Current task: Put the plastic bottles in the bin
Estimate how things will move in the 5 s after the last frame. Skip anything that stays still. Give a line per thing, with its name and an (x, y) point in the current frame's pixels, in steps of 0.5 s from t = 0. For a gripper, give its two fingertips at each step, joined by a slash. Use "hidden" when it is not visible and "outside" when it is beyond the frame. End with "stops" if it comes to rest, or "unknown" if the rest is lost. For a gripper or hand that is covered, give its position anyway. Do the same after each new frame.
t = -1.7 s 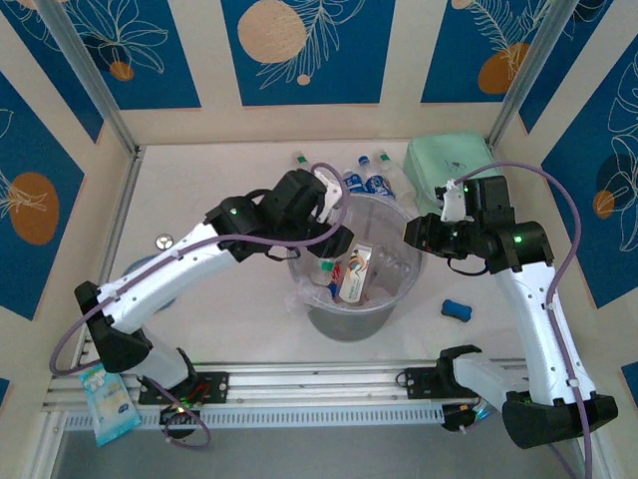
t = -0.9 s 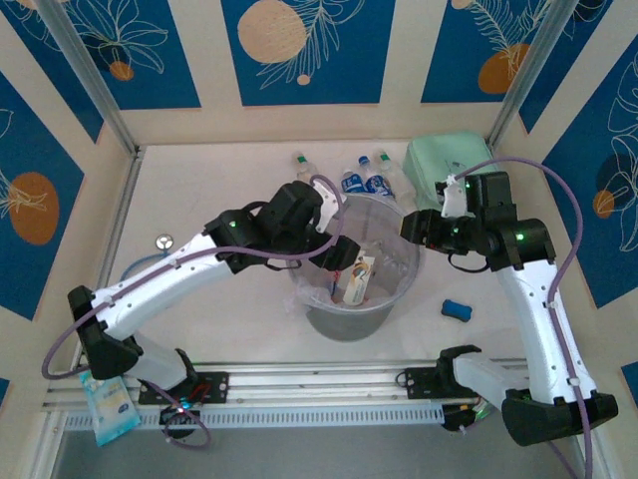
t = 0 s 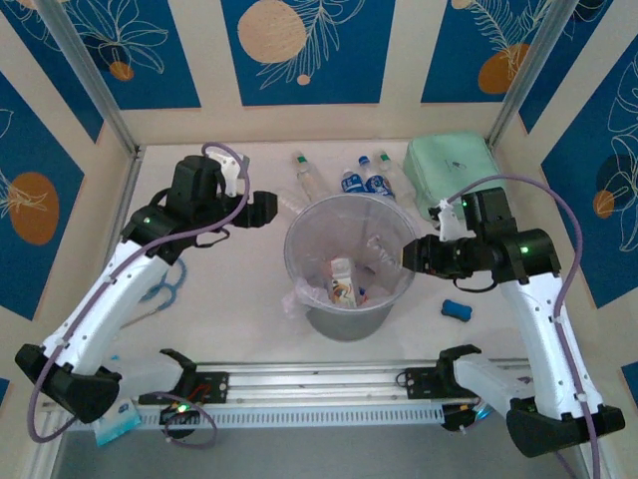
grey bin with plastic liner: (351, 265) (314, 261) (288, 257) (284, 256) (282, 256) (276, 254) (270, 251) (272, 249) (278, 247) (283, 246) (284, 245)
clear bottle with green neck band: (398, 183) (398, 183) hidden (398, 183) (398, 183) (396, 181) (392, 177) (387, 178) (354, 180) (321, 182) (295, 213)
Pepsi bottle with blue cap: (380, 192) (380, 192) (380, 192) (380, 192) (380, 192) (377, 192) (369, 193) (364, 194) hidden hidden hidden
blue-label bottle with white cap: (358, 198) (358, 198) (358, 198) (358, 198) (358, 198) (355, 199) (347, 201) (340, 203) (343, 203) (346, 203) hidden
bottle with white and orange label: (343, 282) (315, 278) (292, 270) (287, 268) (285, 268) (279, 266) (272, 262) (274, 259) (280, 257) (285, 255) (285, 255)
robot's left gripper: (241, 196)/(273, 200) (173, 219)/(199, 205) (167, 197)/(189, 189) (206, 215)/(230, 216) (210, 220)/(231, 223) (220, 217)/(224, 218) (212, 217)/(213, 217) (215, 214)/(217, 215) (226, 209)/(228, 209) stops
robot's right gripper: (403, 260)/(415, 263) (368, 235)/(374, 236) (312, 200)/(327, 200) (386, 164)/(408, 165) (384, 175)/(405, 174) (386, 178)/(408, 174) (383, 179)/(406, 177) (389, 181)/(403, 182) (401, 141)/(415, 143) (325, 194)/(339, 189) (299, 233)/(312, 225)

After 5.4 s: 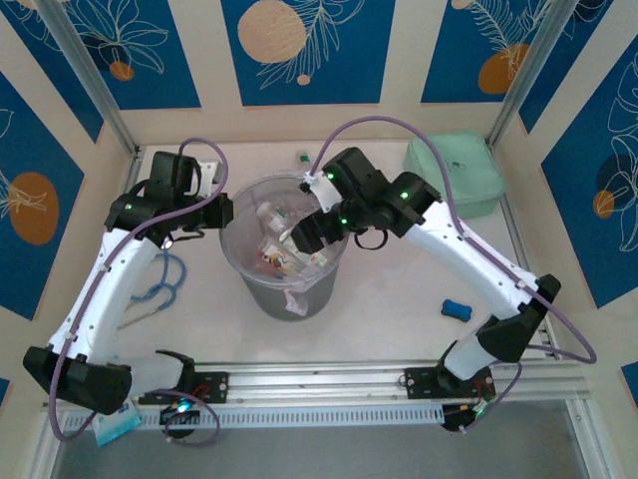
grey bin with plastic liner: (285, 245) (284, 245) (284, 245) (287, 245) (289, 244) (294, 245) (297, 245) (304, 247) (313, 250) (319, 252) (322, 251)
clear bottle with green neck band: (293, 237) (293, 237) (293, 237) (296, 236) (300, 235) (305, 236) (308, 237) (315, 240) (322, 244) (327, 246) (329, 247)
Pepsi bottle with blue cap: hidden (365, 194) (365, 194) (365, 194) (365, 194) (366, 194) (374, 186) (372, 179) (360, 179) (324, 209) (332, 231)
bottle with white and orange label: (283, 258) (281, 259) (280, 259) (282, 259) (285, 258) (289, 259) (292, 259) (298, 262) (304, 266) (310, 267) (312, 266)
robot's left gripper: (229, 210)/(230, 210) (228, 212)/(230, 212) (228, 212)/(229, 212) (230, 209)/(231, 209) (235, 206)/(236, 206) (241, 207)/(242, 207) (245, 205)/(246, 205) (245, 206)/(246, 206) (257, 214)/(258, 213) (262, 215)/(263, 215) (265, 212)/(265, 212)
robot's right gripper: (300, 238)/(325, 221) (282, 232)/(294, 224) (280, 219)/(296, 209) (370, 180)/(398, 180) (355, 184)/(385, 184) (355, 188)/(377, 188) (366, 186)/(378, 186) (383, 144)/(396, 145) (345, 171)/(356, 168) (320, 206)/(331, 200) (324, 227)/(334, 221)

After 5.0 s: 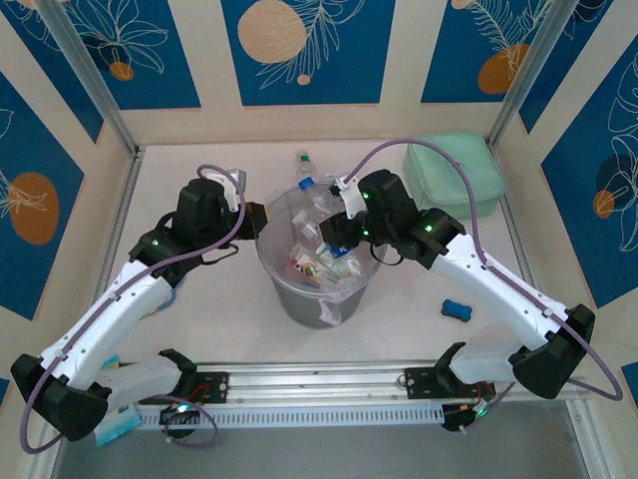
grey bin with plastic liner: (322, 251) (323, 251) (325, 251) (328, 250) (331, 251) (350, 254) (373, 259) stops
clear bottle with green neck band: (329, 247) (329, 247) (334, 245) (339, 243) (342, 243) (361, 249) (385, 258) stops
Pepsi bottle with blue cap: (332, 231) (322, 242) (320, 244) (319, 245) (317, 249) (335, 248) (356, 250) stops
clear bottle with red and white label: hidden hidden hidden hidden hidden hidden (306, 218) (306, 218) (306, 218) (302, 220) (295, 224)
robot's left gripper: (265, 212)/(266, 212) (266, 211)/(266, 211) (269, 208)/(269, 208) (275, 203)/(275, 203) (279, 200)/(279, 200) (304, 195)/(304, 195) (351, 188)/(361, 189) (315, 184)/(350, 188) (260, 212)/(290, 200) (274, 209)/(299, 191) (282, 228)/(300, 211)
robot's right gripper: (324, 227)/(334, 221) (313, 240)/(324, 234) (325, 227)/(354, 213) (317, 232)/(330, 226) (313, 236)/(331, 227) (409, 198)/(445, 201) (442, 220)/(464, 231) (437, 232)/(444, 236) (438, 231)/(440, 232) (438, 234)/(440, 235) (441, 237)/(443, 238)

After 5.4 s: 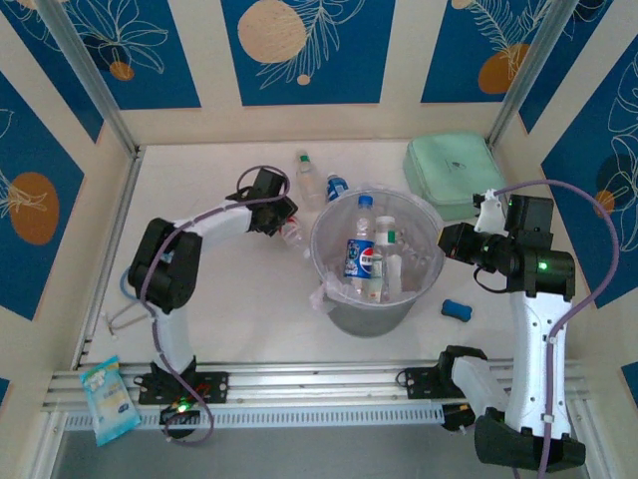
grey bin with plastic liner: (376, 259) (376, 259) (374, 259) (368, 260) (368, 260) (367, 260) (365, 261) (365, 261) (366, 260) (363, 261) (350, 263)
clear bottle with green neck band: (387, 259) (387, 259) (385, 258) (380, 258) (379, 258) (379, 258) (379, 258) (379, 259) (379, 259) (376, 260) (364, 260)
Pepsi bottle with blue cap: (360, 249) (360, 249) (357, 250) (351, 251) (351, 251) (352, 252) (357, 253) (357, 253) (355, 253) (353, 255) (342, 261)
clear bottle with red and white label: (289, 228) (270, 193) (295, 183) (334, 215) (331, 228) (329, 240) (330, 253) (328, 258) (327, 258) (325, 260) (314, 269)
robot's left gripper: (277, 223)/(289, 211) (238, 174)/(253, 164) (306, 166)/(324, 168) (333, 202)/(351, 208) (323, 196)/(358, 210) (326, 183)/(343, 189) (329, 216)/(345, 220) (322, 209)/(355, 220) (305, 196)/(333, 206) (291, 213)/(314, 221) (265, 215)/(289, 222)
robot's right gripper: (442, 237)/(444, 237) (443, 232)/(445, 233) (436, 230)/(438, 230) (436, 226)/(438, 226) (433, 204)/(444, 207) (389, 201)/(400, 200) (387, 197)/(399, 196) (388, 199)/(403, 198) (411, 207)/(430, 208) (416, 246)/(435, 249) (401, 239)/(404, 240)

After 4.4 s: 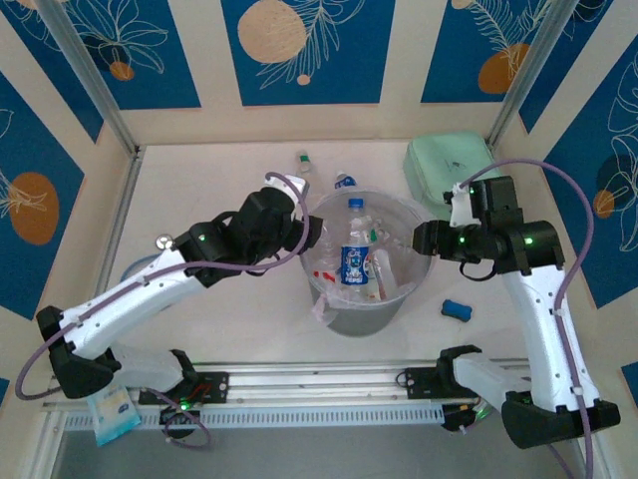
grey bin with plastic liner: (366, 260) (353, 263) (307, 252) (258, 241) stops
clear bottle with green neck band: (379, 259) (366, 260) (323, 246) (273, 227) stops
Pepsi bottle with blue cap: (355, 253) (344, 260) (300, 249) (251, 235) stops
clear bottle with red and white label: (327, 258) (316, 268) (274, 261) (229, 251) stops
clear bottle with green neck band: (310, 182) (310, 182) (310, 182) (310, 182) (310, 182) (310, 182) (310, 182) (313, 163) (314, 145) (308, 132) (267, 198)
robot's left gripper: (291, 211)/(315, 219) (283, 222)/(306, 230) (199, 221)/(233, 223) (186, 228)/(221, 223) (188, 223)/(216, 213) (189, 236)/(213, 227) (189, 236)/(214, 228) (189, 237)/(213, 229) (191, 236)/(216, 227) (195, 226)/(218, 217) (195, 224)/(217, 214)
robot's right gripper: (418, 241)/(440, 243) (406, 243)/(412, 244) (350, 215)/(354, 215) (293, 190)/(306, 189) (344, 154)/(372, 157) (297, 171)/(326, 169) (296, 181)/(322, 181) (302, 188)/(317, 189) (318, 148)/(334, 149) (309, 159)/(324, 155) (268, 222)/(282, 216)

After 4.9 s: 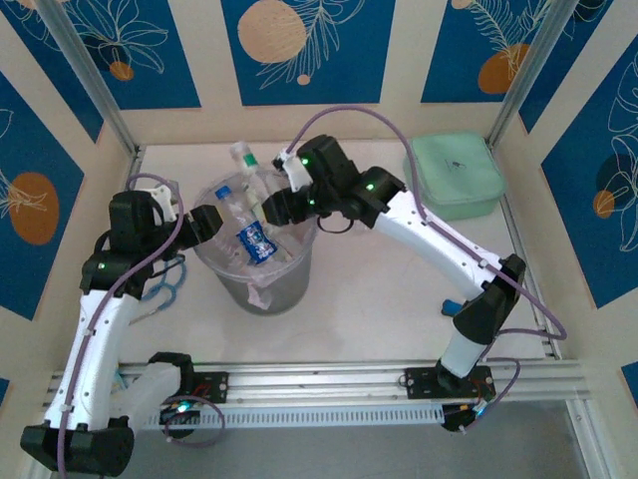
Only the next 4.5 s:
grey bin with plastic liner: (257, 241) (262, 241) (263, 242) (263, 242) (264, 242) (263, 242) (265, 242) (267, 241) (284, 243) (307, 249)
clear bottle with green neck band: (273, 228) (271, 233) (271, 235) (271, 235) (272, 235) (271, 235) (273, 235) (276, 234) (293, 237) (315, 244)
Pepsi bottle with blue cap: (250, 235) (250, 238) (252, 238) (253, 238) (253, 238) (252, 237) (254, 237) (256, 237) (273, 238) (295, 242)
clear bottle with red and white label: (229, 251) (230, 252) (230, 252) (230, 252) (231, 252) (230, 252) (232, 252) (234, 252) (251, 252) (272, 255)
clear bottle with green neck band: (264, 194) (276, 217) (278, 222) (278, 224) (279, 221) (278, 221) (280, 221) (282, 220) (300, 224) (323, 230)
blue-label bottle with white cap: (353, 203) hidden hidden (353, 203) (353, 203) (353, 203) (351, 203) (356, 199) (370, 188) (378, 181)
robot's left gripper: (195, 224)/(217, 214) (195, 223)/(217, 214) (197, 223)/(218, 213) (203, 222)/(222, 212) (204, 222)/(223, 212) (203, 221)/(224, 211) (203, 221)/(225, 212) (204, 221)/(226, 213) (219, 218)/(239, 210) (260, 219)/(280, 215)
robot's right gripper: (268, 211)/(282, 204) (264, 238)/(293, 221) (271, 200)/(288, 189) (267, 214)/(278, 206) (282, 195)/(305, 181) (357, 174)/(391, 172) (336, 193)/(363, 190) (345, 199)/(360, 199) (375, 170)/(390, 173) (352, 181)/(361, 177)

